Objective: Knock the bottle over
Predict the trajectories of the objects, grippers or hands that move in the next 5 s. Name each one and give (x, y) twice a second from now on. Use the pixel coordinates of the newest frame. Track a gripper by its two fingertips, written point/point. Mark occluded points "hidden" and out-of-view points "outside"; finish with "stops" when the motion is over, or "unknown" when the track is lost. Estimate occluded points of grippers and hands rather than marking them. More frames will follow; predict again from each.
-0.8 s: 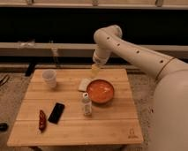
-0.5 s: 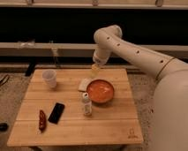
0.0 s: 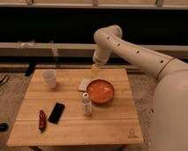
small clear plastic bottle: (87, 105) (87, 105) (87, 105) (87, 105) (87, 105) (87, 105) (87, 105) (87, 105) (83, 106) (80, 107) (79, 108)
robot's right gripper: (91, 78)/(99, 63) (91, 78)/(99, 63) (91, 78)/(99, 63) (91, 78)/(99, 63) (94, 79)/(102, 65) (99, 85)/(107, 70) (100, 90)/(107, 75) (98, 97)/(102, 80) (89, 103)/(91, 84) (81, 106)/(84, 86) (74, 101)/(78, 82)

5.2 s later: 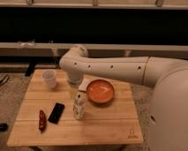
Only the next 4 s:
robot's right gripper: (72, 99)/(77, 80) (70, 95)/(75, 77) (71, 88)/(77, 70) (78, 90)/(84, 73) (81, 99)/(84, 79) (78, 105)/(80, 84) (74, 109)/(75, 87) (76, 104)/(78, 83) (75, 96)/(78, 76)

